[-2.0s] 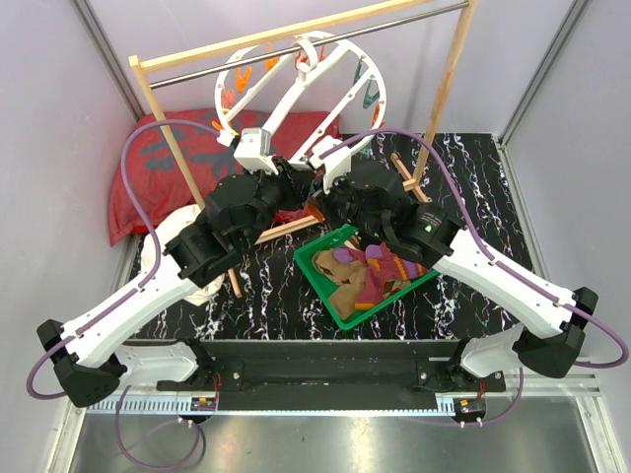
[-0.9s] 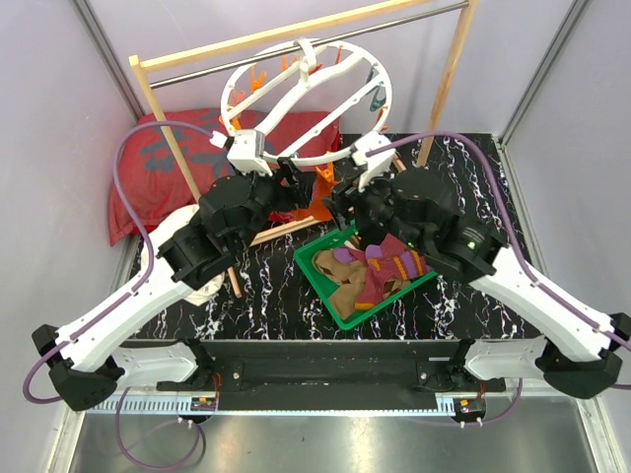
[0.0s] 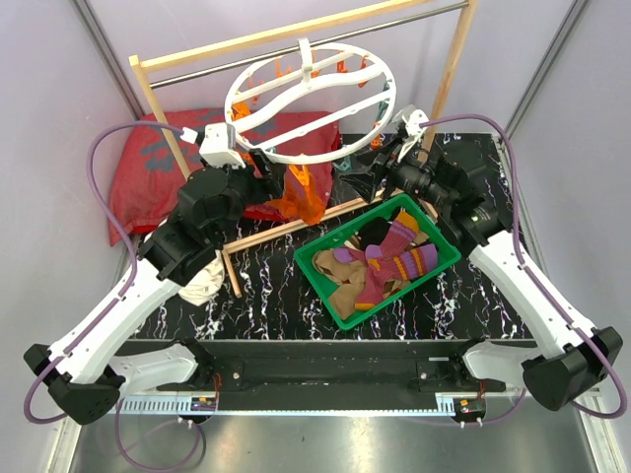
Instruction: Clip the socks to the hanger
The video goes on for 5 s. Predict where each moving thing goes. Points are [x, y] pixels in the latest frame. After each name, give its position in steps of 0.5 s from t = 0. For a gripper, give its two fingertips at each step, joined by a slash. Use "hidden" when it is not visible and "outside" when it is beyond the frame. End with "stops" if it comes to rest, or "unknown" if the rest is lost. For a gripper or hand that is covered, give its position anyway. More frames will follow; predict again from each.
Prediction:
white round clip hanger: [310, 105] [308, 105] [318, 105] [320, 99] [312, 95] [312, 96] [323, 99] [328, 104] [315, 104] stops
orange sock: [301, 199] [289, 197] [293, 192] [293, 189] [285, 187] [294, 187] [292, 186] [289, 193] [278, 193] [265, 192] [269, 191]
robot's left gripper: [254, 167]/[282, 164] [249, 166]/[277, 163] [247, 156]/[276, 153] [247, 155]/[275, 152] [247, 154]/[275, 151] [249, 156]/[277, 153] [251, 154]/[279, 152] [237, 157]/[270, 154] [246, 162]/[278, 164] [280, 167]/[305, 169] [290, 167]/[309, 168]
robot's right gripper: [341, 174]/[356, 158] [333, 174]/[339, 163] [331, 175]/[331, 175] [327, 180]/[333, 167] [320, 181]/[326, 168] [319, 175]/[324, 164] [317, 178]/[318, 176] [305, 183]/[306, 180] [296, 186]/[298, 184] stops

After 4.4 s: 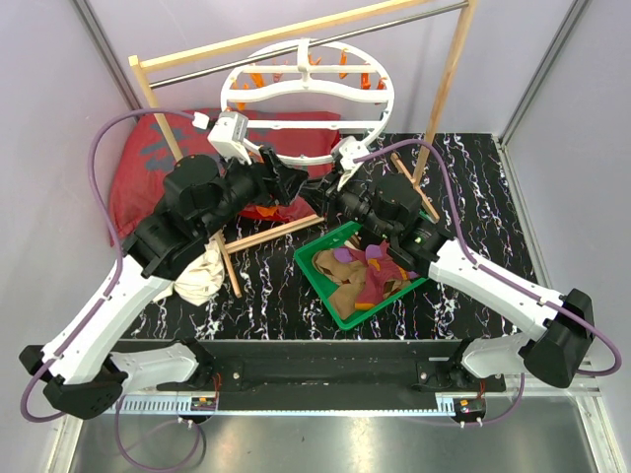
white round clip hanger: [307, 104] [311, 104] [314, 103] [315, 99] [315, 98] [314, 97] [314, 95] [316, 95] [318, 96] [327, 99] [330, 101]
orange sock: [264, 192] [268, 191] [272, 189] [274, 188] [276, 188] [277, 188] [278, 188] [280, 188] [281, 188] stops
maroon sock with yellow cuff: [385, 244] [385, 244] [385, 244] [385, 244] [385, 244] [385, 244] [385, 244] [383, 245] [378, 240] [353, 241] [331, 238]
robot's left gripper: [280, 168]/[306, 171] [289, 167]/[310, 169] [294, 166]/[303, 166] [297, 168]/[305, 169] [296, 167]/[304, 168] [297, 167]/[304, 168] [300, 168]/[307, 169] [302, 169]/[309, 170] [301, 167]/[309, 168] [302, 159]/[310, 160] [307, 160]/[313, 161]
robot's right gripper: [297, 186]/[299, 184] [296, 187]/[298, 185] [297, 186]/[299, 184] [317, 227]/[340, 214] [350, 260]/[382, 261] [400, 237]/[428, 250] [409, 216]/[421, 223] [407, 226]/[408, 226] [408, 204]/[408, 204] [358, 218]/[358, 218] [318, 218]/[318, 218]

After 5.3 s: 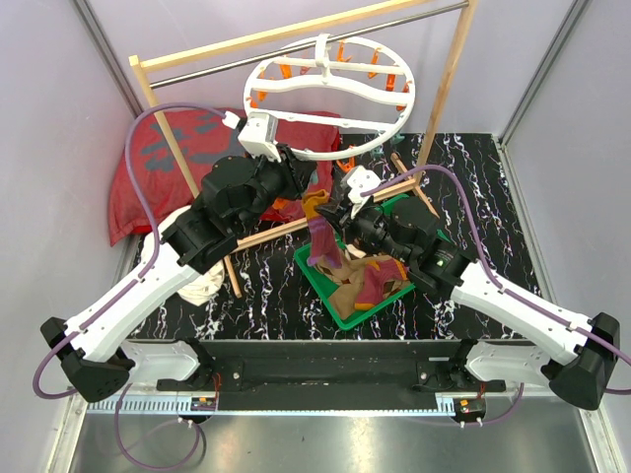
white round clip hanger: [329, 101] [329, 102] [328, 102] [327, 103] [327, 103] [326, 103] [324, 103] [322, 92] [331, 92] [329, 92] [350, 96]
orange sock: [279, 184] [282, 186] [278, 186] [276, 186] [278, 185] [280, 185] [284, 192] [284, 176] [285, 185] [286, 187] [287, 164]
maroon sock with yellow cuff: [322, 233] [326, 228] [329, 224] [331, 221] [333, 221] [337, 215] [319, 211] [325, 211] [322, 209] [320, 209] [315, 202]
robot's left gripper: [307, 161]/[314, 162] [308, 164]/[315, 165] [307, 164]/[314, 165] [304, 163]/[311, 164] [305, 163]/[312, 164] [306, 165]/[313, 165] [291, 165]/[320, 168] [274, 157]/[303, 157] [269, 156]/[298, 156] [267, 159]/[297, 159] [266, 148]/[296, 148]
robot's right gripper: [318, 206]/[318, 206] [323, 197]/[323, 197] [328, 193]/[328, 193] [330, 191]/[330, 191] [330, 191]/[330, 191] [328, 182]/[328, 182] [322, 186]/[331, 178] [347, 188]/[369, 173] [356, 184]/[375, 169] [342, 175]/[353, 162] [336, 178]/[339, 174]

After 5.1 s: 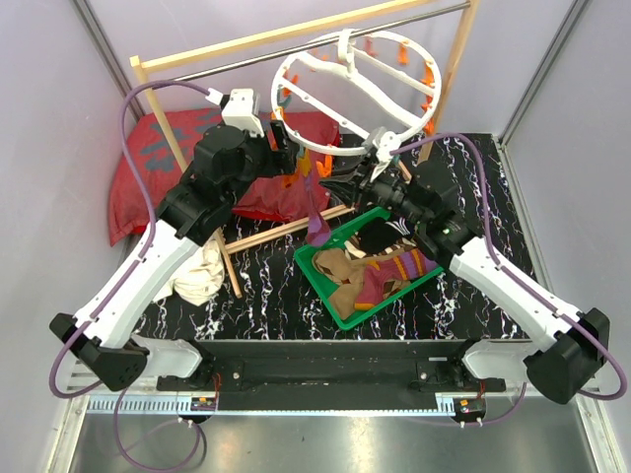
white round clip hanger: [355, 97] [355, 97] [344, 94] [348, 96] [343, 98] [337, 101] [338, 101] [342, 102] [345, 103] [344, 103] [340, 102]
orange sock: [288, 158] [280, 133] [269, 131] [284, 129] [271, 131] [269, 133] [268, 132] [270, 132] [271, 134] [276, 133] [278, 130]
maroon sock with yellow cuff: [314, 200] [297, 192] [286, 188] [289, 189] [290, 193] [285, 193] [286, 193] [290, 195] [293, 194] [291, 193] [287, 194]
robot's left gripper: [266, 144]/[296, 144] [256, 143]/[289, 143] [265, 153]/[291, 152] [291, 161]/[299, 161] [297, 162]/[298, 162] [298, 159]/[298, 159] [299, 159]/[300, 159] [302, 160]/[302, 160] [290, 158]/[308, 158] [294, 155]/[318, 156] [300, 157]/[319, 160]
robot's right gripper: [322, 179]/[324, 176] [307, 173]/[311, 170] [303, 178]/[307, 175] [301, 177]/[305, 174] [294, 185]/[308, 175] [305, 184]/[320, 174] [303, 182]/[311, 174] [304, 175]/[309, 170] stops

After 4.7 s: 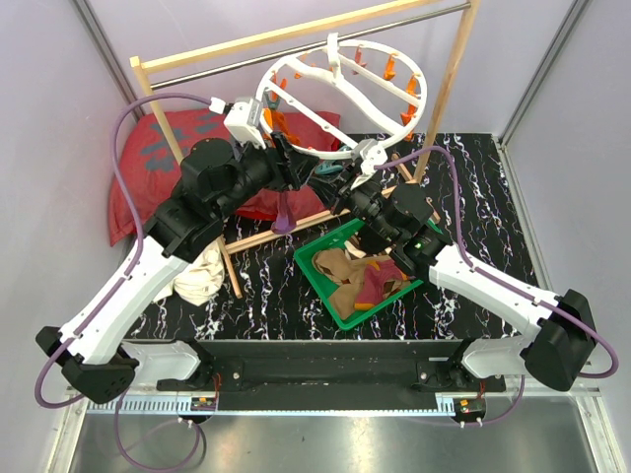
striped sock with purple cuff: [390, 274] [390, 274] [390, 274] [390, 274] [390, 274] [386, 272] [378, 268] [368, 265] [346, 262] [338, 240] [334, 230]
robot's left gripper: [297, 155]/[317, 157] [301, 158]/[317, 161] [303, 158]/[311, 159] [306, 158]/[312, 158] [309, 159]/[314, 160] [310, 160]/[315, 161] [312, 161]/[317, 162] stops
robot's right gripper: [306, 173]/[307, 172] [307, 174]/[308, 173] [307, 176]/[310, 173] [351, 221]/[374, 216] [410, 250]/[430, 259] [418, 253]/[427, 259] [418, 246]/[418, 246] [368, 236]/[368, 236] [342, 236]/[342, 236] [339, 212]/[339, 212] [332, 211]/[332, 211]

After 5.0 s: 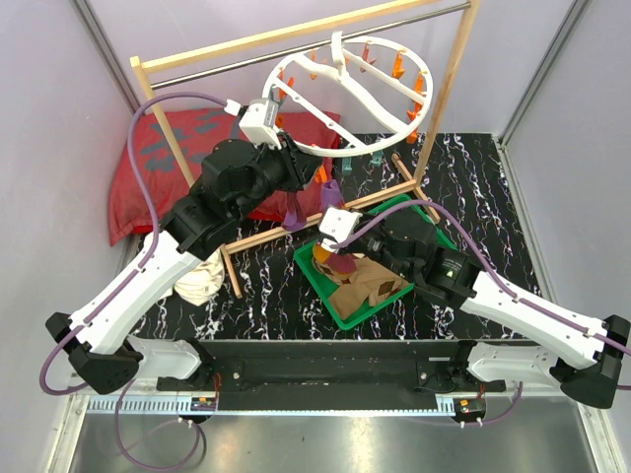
white round clip hanger: [347, 100] [347, 99] [348, 99] [349, 99] [348, 94] [348, 91] [348, 91] [347, 91] [351, 98] [356, 108] [328, 114]
orange sock: [276, 133] [277, 133] [278, 134] [279, 136] hidden [285, 160] [284, 164] [283, 171] [285, 160] [286, 145] [261, 136]
maroon sock with yellow cuff: [293, 192] [294, 192] [294, 193] [294, 193] [296, 199] [304, 194] [306, 192] [306, 192] [300, 194] [293, 194] [264, 182]
striped sock with purple cuff: [334, 231] [333, 224] [332, 218] [334, 217] [328, 217] [330, 215] [332, 214] [333, 214] [326, 215] [315, 217] [270, 216]
robot's left gripper: [314, 158]/[320, 158] [317, 158]/[322, 159] [317, 161]/[322, 162] [316, 161]/[323, 161] [306, 160]/[329, 161] [289, 150]/[310, 149] [288, 149]/[308, 149] [288, 150]/[308, 149] [289, 145]/[309, 145] [279, 140]/[301, 139] [251, 140]/[277, 143]
robot's right gripper: [332, 211]/[332, 211] [329, 206]/[329, 206] [328, 202]/[328, 202] [330, 193]/[330, 193] [326, 197]/[331, 188] [351, 201]/[372, 183] [369, 186]/[391, 172] [356, 169]/[373, 158] [361, 162]/[364, 160] [339, 179]/[342, 177] [300, 189]/[302, 187]

